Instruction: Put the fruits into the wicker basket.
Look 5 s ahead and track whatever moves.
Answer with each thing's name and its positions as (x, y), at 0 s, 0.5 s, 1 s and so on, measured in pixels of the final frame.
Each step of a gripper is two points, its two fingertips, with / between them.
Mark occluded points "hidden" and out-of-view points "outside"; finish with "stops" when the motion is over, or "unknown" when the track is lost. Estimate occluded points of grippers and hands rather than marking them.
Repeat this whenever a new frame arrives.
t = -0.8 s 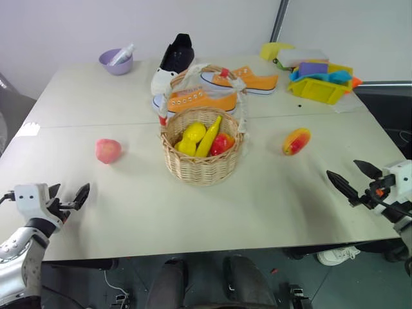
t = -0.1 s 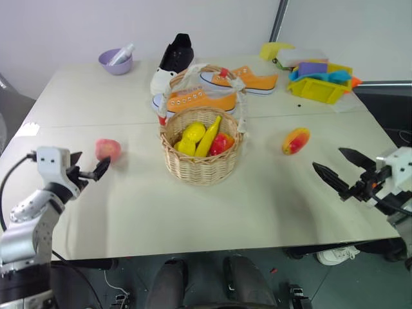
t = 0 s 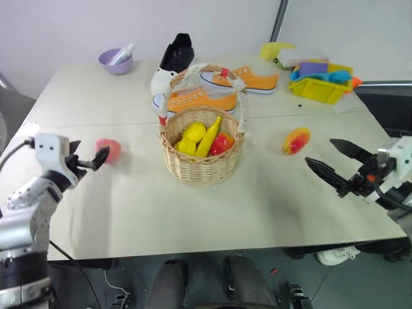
pink peach: (108, 151) (108, 151) (118, 144) (175, 132) (211, 145) (211, 156) (211, 156) (211, 156) (216, 154) (215, 153) (238, 148)
yellow-red mango: (297, 141) (297, 141) (297, 141) (297, 141) (297, 141) (300, 141) (309, 134) (247, 127) (203, 129) (199, 131) (227, 126)
wicker basket: (203, 136) (203, 136) (203, 136) (203, 136) (203, 136) (203, 136) (203, 136) (203, 136) (204, 136) (201, 135) (228, 129)
left gripper: (81, 140)/(109, 147) (98, 141)/(121, 149) (111, 138)/(132, 147) (169, 123)/(188, 141) (200, 125)/(215, 152) (201, 137)/(212, 169) (190, 134)/(202, 165) (165, 131)/(181, 157) (158, 132)/(174, 156) (167, 133)/(184, 157) (173, 134)/(191, 157)
right gripper: (305, 157)/(330, 140) (228, 183)/(243, 144) (219, 189)/(232, 149) (234, 175)/(250, 140) (267, 149)/(284, 131) (287, 139)/(304, 129) (296, 138)/(312, 127) (238, 139)/(254, 124) (201, 145)/(220, 119) (219, 131)/(243, 111) (260, 118)/(282, 106)

